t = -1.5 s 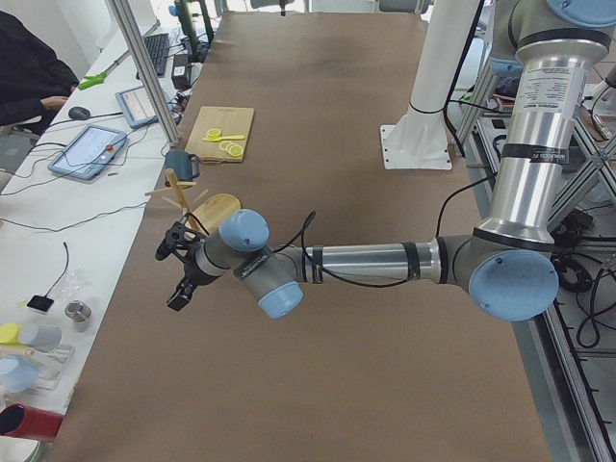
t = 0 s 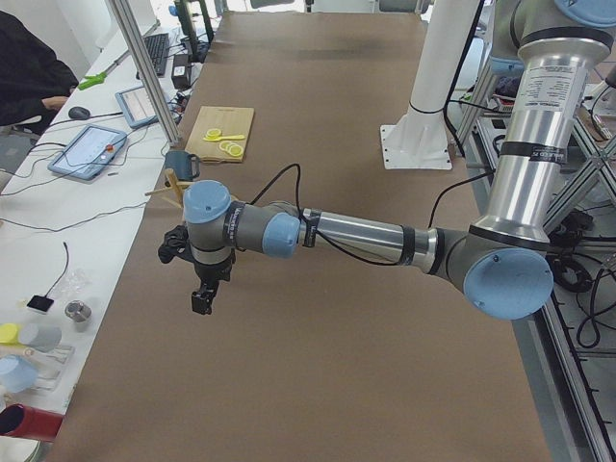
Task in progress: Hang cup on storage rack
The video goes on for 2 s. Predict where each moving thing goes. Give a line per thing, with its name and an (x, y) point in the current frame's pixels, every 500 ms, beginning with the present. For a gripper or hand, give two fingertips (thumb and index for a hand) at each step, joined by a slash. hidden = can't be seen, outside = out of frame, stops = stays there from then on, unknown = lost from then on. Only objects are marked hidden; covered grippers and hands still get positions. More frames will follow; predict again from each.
human hand: (65, 97)/(68, 100) (65, 97)/(68, 100) (65, 97)/(68, 100) (66, 88)/(69, 92) (67, 71)/(70, 77)
robot's left gripper: (207, 312)/(225, 282) (214, 318)/(231, 287) (230, 336)/(244, 303) (235, 336)/(248, 303) (236, 334)/(248, 300)

